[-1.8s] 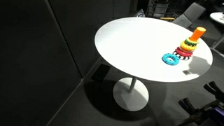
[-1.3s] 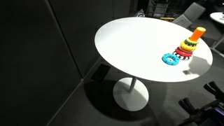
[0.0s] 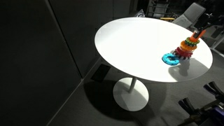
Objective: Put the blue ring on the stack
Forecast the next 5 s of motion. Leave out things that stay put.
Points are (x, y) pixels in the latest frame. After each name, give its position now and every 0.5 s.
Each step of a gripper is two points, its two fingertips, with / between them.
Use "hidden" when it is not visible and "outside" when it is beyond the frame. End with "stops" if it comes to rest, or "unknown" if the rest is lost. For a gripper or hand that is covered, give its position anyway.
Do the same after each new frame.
blue ring: (170, 59) (170, 59) (170, 59) (170, 59) (170, 59) (170, 59) (170, 59) (170, 59) (170, 59) (171, 59) (172, 55)
gripper: (212, 38)/(195, 38) (205, 45)/(188, 45) (203, 45)/(186, 45) (202, 45)/(185, 45) (196, 46)/(180, 47) (186, 48)/(171, 50) (181, 51)/(167, 53) (178, 54)/(165, 56) (175, 56)/(162, 59) (170, 59)/(161, 61) (167, 57)/(163, 58)

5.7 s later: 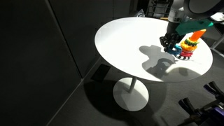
blue ring: (173, 49) (177, 41) (184, 33) (194, 26) (202, 22) (205, 21) (205, 23) (205, 24) (205, 26) (204, 27) (203, 28)
gripper: (171, 49)/(166, 51) (174, 42)/(169, 44) (179, 34)/(173, 35) (189, 26)/(183, 28) (197, 22)/(190, 24) (202, 21)/(195, 23) (203, 22)/(197, 23) (201, 25)/(195, 26) (200, 27)/(194, 28) (200, 27)/(194, 29) (199, 28)/(193, 29)

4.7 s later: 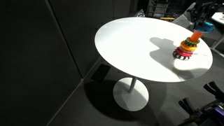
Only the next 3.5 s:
blue ring: (204, 27) (203, 28) (203, 29) (202, 30) stops
gripper: (199, 28)/(193, 29) (198, 28)/(192, 29) (199, 28)/(192, 29) (204, 25)/(188, 28) (206, 23)/(188, 27) (207, 24)/(190, 28) (209, 25)/(192, 29) (209, 28)/(193, 31)

